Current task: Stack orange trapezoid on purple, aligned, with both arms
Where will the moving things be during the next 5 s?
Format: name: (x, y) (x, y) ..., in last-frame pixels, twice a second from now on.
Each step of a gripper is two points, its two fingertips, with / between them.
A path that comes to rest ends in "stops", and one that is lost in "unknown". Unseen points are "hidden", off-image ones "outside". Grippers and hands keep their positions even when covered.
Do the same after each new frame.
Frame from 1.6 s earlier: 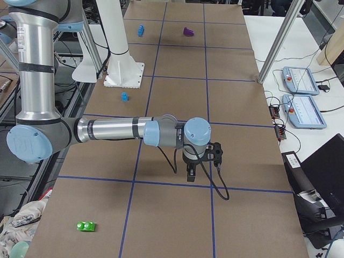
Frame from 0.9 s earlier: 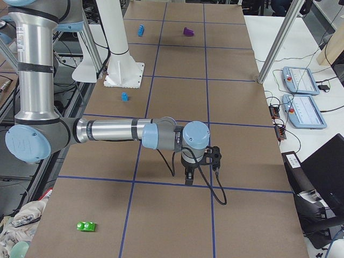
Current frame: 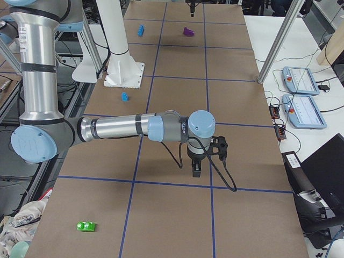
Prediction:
purple trapezoid block: (189, 32) (189, 32) (189, 32) (193, 35) (197, 38) (198, 50) (198, 66) (197, 75) stops
robot's left gripper: (192, 14)/(191, 18) (188, 25)/(187, 30) (185, 31)/(184, 35) (185, 34)/(184, 36) (192, 37)/(191, 39) (194, 51)/(193, 53) (195, 68)/(194, 71) (192, 75)/(191, 78) (191, 75)/(190, 79) (196, 68)/(193, 75) (198, 58)/(196, 65)
robot's right gripper: (195, 154)/(195, 173) (196, 152)/(196, 171) (196, 152)/(196, 171) (198, 151)/(198, 170) (198, 151)/(199, 170) (198, 151)/(199, 170) (198, 150)/(198, 169) (197, 149)/(197, 168) (197, 147)/(198, 166) (196, 140)/(197, 158) (190, 131)/(189, 147)

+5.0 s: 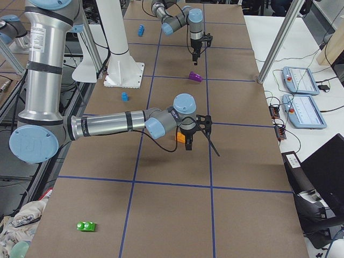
orange trapezoid block: (181, 138) (181, 138) (182, 139) (184, 133) (188, 120) (193, 106) (196, 90) (199, 72) (196, 70) stops
robot's left gripper: (198, 58)/(196, 65) (198, 54)/(196, 61) (198, 54)/(196, 61) (198, 53)/(196, 60) (198, 52)/(196, 59) (200, 44)/(197, 50) (204, 30)/(200, 36) (204, 25)/(201, 31) stops
robot's right gripper: (190, 131)/(189, 147) (185, 126)/(183, 140) (182, 127)/(180, 140) (181, 132)/(178, 144) (179, 137)/(177, 142) (187, 116)/(186, 120) (195, 83)/(195, 86) (196, 69)/(195, 72) (194, 70)/(192, 73) stops

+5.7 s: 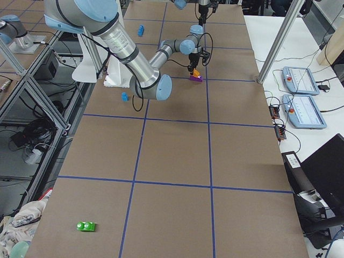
robot's left gripper: (203, 25)/(200, 31) (203, 25)/(200, 31) (203, 25)/(200, 31) (203, 25)/(200, 31) (203, 25)/(200, 31) (202, 21)/(199, 26) (201, 6)/(196, 11) outside/(193, 3) outside/(190, 1) stops
robot's right gripper: (193, 73)/(191, 75) (193, 73)/(192, 75) (194, 73)/(192, 75) (194, 73)/(193, 76) (197, 69)/(193, 76) (204, 64)/(200, 73) (211, 86)/(209, 97) (210, 127)/(211, 142) (200, 160)/(201, 178) (195, 173)/(195, 193) (187, 173)/(185, 193)

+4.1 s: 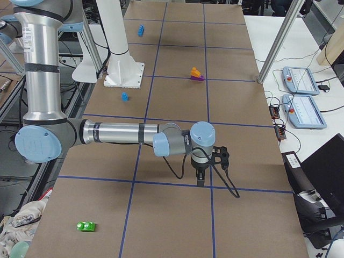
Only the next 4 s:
robot's right gripper: (199, 166)/(200, 184) (193, 173)/(192, 193) (185, 174)/(182, 194) (185, 175)/(182, 195) (187, 173)/(186, 193) (189, 172)/(188, 192) stops

